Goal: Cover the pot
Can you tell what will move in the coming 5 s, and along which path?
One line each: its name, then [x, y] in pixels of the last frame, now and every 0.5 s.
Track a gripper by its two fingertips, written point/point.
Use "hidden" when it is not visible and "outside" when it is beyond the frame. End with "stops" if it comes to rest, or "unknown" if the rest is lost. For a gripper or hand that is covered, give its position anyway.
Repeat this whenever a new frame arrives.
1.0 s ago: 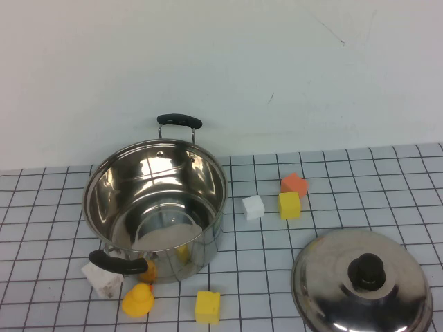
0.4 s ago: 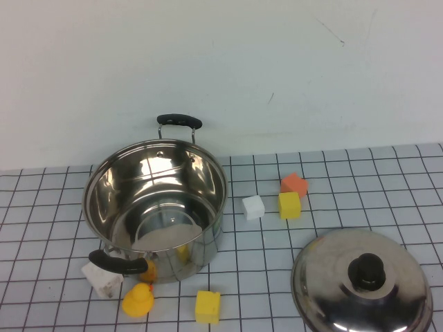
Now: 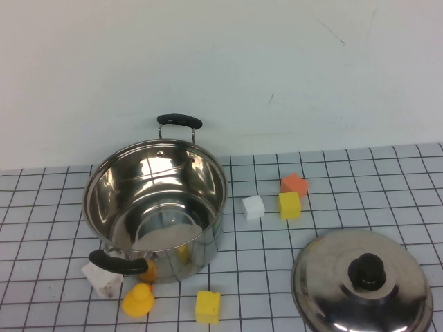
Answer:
steel pot lid with black knob: [362, 284] [362, 284] [362, 284] [362, 284] [361, 283] [353, 265] [323, 197] [254, 192] [184, 186] [154, 187] [153, 189]
robot's right gripper: outside outside outside [361, 230]/[403, 214] [350, 280]/[383, 271] [353, 271]/[375, 266] [336, 169]/[360, 159] [224, 136]/[245, 121] [147, 152]/[166, 139] [136, 163]/[156, 150] [134, 164]/[154, 152]

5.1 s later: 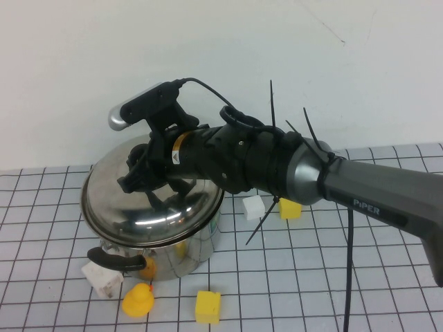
robot's right gripper: [134, 164]/[153, 152] [130, 160]/[150, 147] [131, 155]/[155, 138] [206, 133]/[206, 133] [367, 212]/[367, 212] outside outside outside outside stops

